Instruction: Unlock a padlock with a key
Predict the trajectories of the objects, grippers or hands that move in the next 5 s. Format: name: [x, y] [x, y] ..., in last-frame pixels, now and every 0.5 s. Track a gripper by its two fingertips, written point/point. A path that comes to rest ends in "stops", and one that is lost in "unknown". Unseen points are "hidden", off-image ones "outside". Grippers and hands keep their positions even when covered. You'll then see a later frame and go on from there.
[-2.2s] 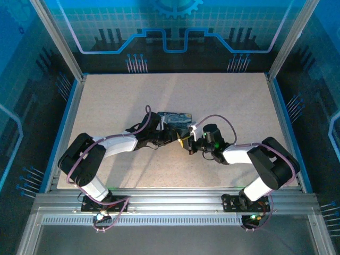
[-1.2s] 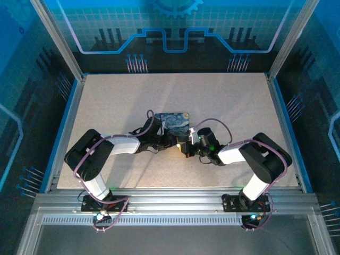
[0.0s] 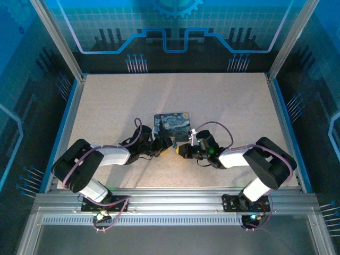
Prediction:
robot's left gripper: [167, 147]/[173, 143] [169, 145]/[174, 141] [172, 144]/[176, 141] [173, 143]/[176, 140] stops
robot's right gripper: [178, 148]/[178, 148] [178, 148]/[178, 148] [177, 147]/[177, 148] [176, 146]/[176, 146] [175, 146]/[176, 146] [180, 146]/[186, 147] [178, 150]/[187, 138] [180, 153]/[183, 140] [178, 152]/[179, 142] stops

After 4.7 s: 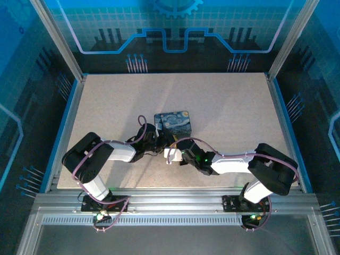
small silver key: hidden hidden hidden hidden hidden [186, 140] [185, 142] [184, 143] [182, 144] [181, 144] [179, 147]
robot's left gripper: [174, 141]/[176, 140] [174, 141]/[176, 140] [174, 140]/[175, 139] [174, 140]/[175, 139] [172, 142]/[176, 138] [166, 140]/[171, 136] [159, 140]/[166, 135] [157, 140]/[164, 134] [155, 139]/[163, 133] [157, 135]/[165, 130] [155, 138]/[164, 134]
robot's right gripper: [176, 147]/[177, 142] [177, 143]/[177, 142] [177, 141]/[177, 141] [177, 141]/[177, 141] [182, 139]/[182, 139] [188, 138]/[188, 138] [186, 141]/[186, 141] [186, 142]/[186, 143] [187, 143]/[190, 144] [186, 139]/[195, 142] [184, 139]/[194, 143]

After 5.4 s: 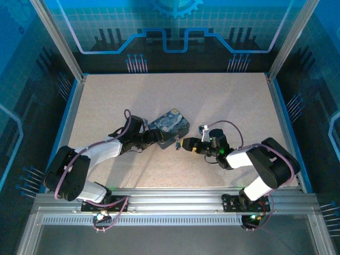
blue Starry Night tin box: [169, 129] [167, 130] [167, 130] [167, 130] [167, 130] [167, 130] [166, 130] [163, 129] stops
small blue padlock: [178, 144] [175, 146] [174, 147] [174, 147] [173, 147] [172, 147] [171, 147] [170, 144] [169, 143] [170, 143] [172, 142]
small silver key: [178, 149] [175, 151] [173, 152] [173, 152] [172, 152] [171, 152] [169, 151] [168, 148] [167, 146] [168, 147] [170, 146]
robot's right gripper: [182, 139]/[190, 142] [176, 136]/[181, 137] [173, 139]/[177, 140] [172, 141]/[176, 141] [173, 141]/[175, 142] [173, 141]/[175, 142] [173, 141]/[174, 141] [172, 139]/[174, 139] [171, 137]/[171, 137] [172, 138]/[172, 138] [173, 138]/[173, 138]

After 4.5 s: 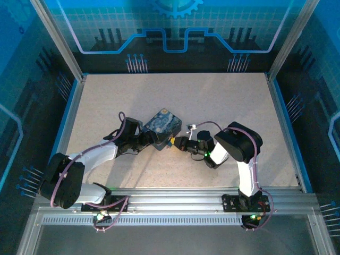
small blue padlock: [170, 143] [172, 142] [175, 140] [179, 139] [187, 141] [197, 153] [205, 165] stops
small silver key: [168, 147] [170, 145] [172, 144] [177, 142] [185, 145] [197, 157] [205, 168] stops
robot's left gripper: [147, 143]/[156, 139] [147, 143]/[156, 139] [147, 143]/[156, 139] [144, 146]/[155, 140] [135, 139]/[148, 132] [130, 139]/[144, 133] [129, 139]/[143, 133] [129, 138]/[143, 132] [126, 132]/[141, 126] [106, 120]/[124, 112] [97, 130]/[115, 121]
robot's right gripper: [172, 138]/[173, 138] [174, 138]/[174, 138] [176, 134]/[176, 134] [181, 134]/[181, 134] [190, 135]/[190, 135] [203, 150]/[203, 150] [205, 158]/[205, 158] [203, 158]/[203, 158] [204, 146]/[208, 146] [221, 127]/[231, 129] [228, 128]/[246, 130]

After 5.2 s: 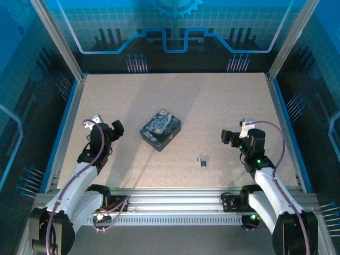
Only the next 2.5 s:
robot's left gripper: [96, 131]/[114, 123] [100, 128]/[119, 124] [106, 124]/[125, 122] [112, 118]/[130, 119] [111, 118]/[130, 119] [108, 118]/[126, 117]
robot's right gripper: [228, 128]/[247, 130] [224, 125]/[242, 126] [220, 122]/[238, 121] [221, 117]/[238, 115] stops

